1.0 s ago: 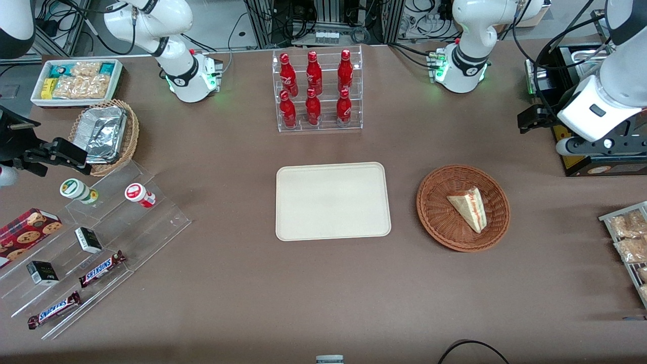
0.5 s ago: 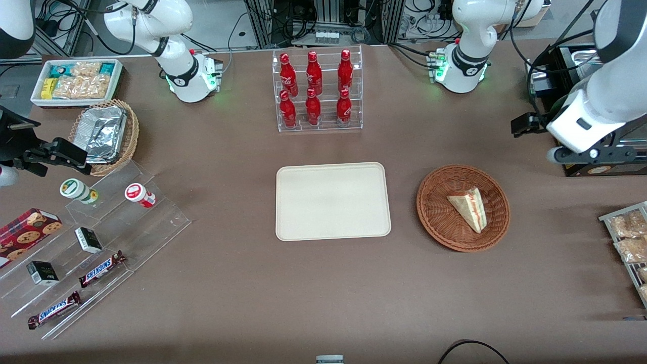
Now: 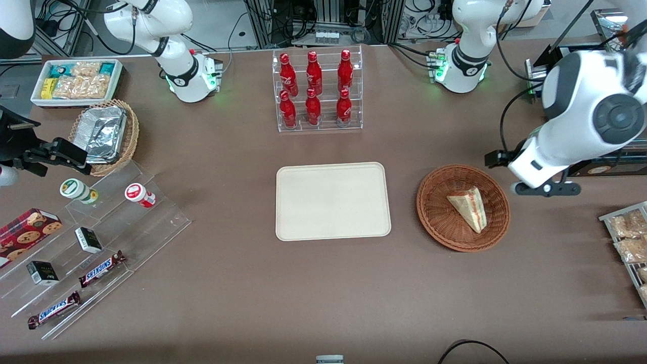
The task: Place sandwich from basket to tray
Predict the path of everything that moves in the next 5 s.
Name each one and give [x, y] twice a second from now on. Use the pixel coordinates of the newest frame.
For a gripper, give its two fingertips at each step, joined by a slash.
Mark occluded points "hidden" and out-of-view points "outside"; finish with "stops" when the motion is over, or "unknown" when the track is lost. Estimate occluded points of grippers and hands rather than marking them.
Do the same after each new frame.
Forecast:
triangular sandwich: [468, 208] [468, 208] [468, 208] [468, 208] [468, 208] [468, 208] [474, 204] [450, 203] [402, 212] hidden [340, 210]
gripper: [492, 164]/[527, 164] [480, 189]/[510, 185] [474, 205]/[498, 190] [469, 209]/[487, 190] [465, 208]/[482, 189] [462, 206]/[475, 192] [470, 200]/[475, 194] [452, 192]/[459, 188] [406, 202]/[411, 200] [355, 199]/[360, 198] [339, 199]/[343, 198]

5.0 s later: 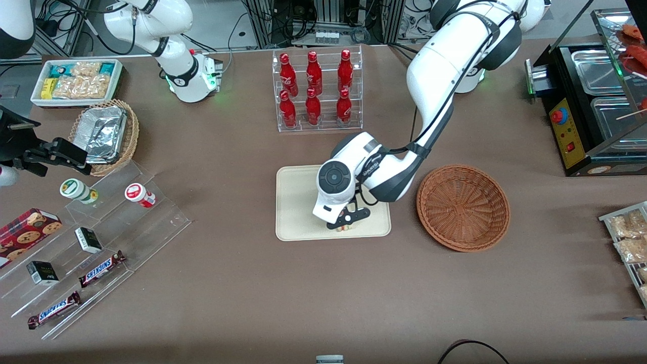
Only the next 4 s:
gripper: [340, 199]/[344, 198] [335, 200]/[343, 197] [326, 208]/[351, 198] [338, 205]/[365, 193] [382, 205]/[412, 191] [434, 185]/[467, 176] [480, 163]/[516, 157] [514, 129]/[554, 125] [543, 115]/[585, 110]

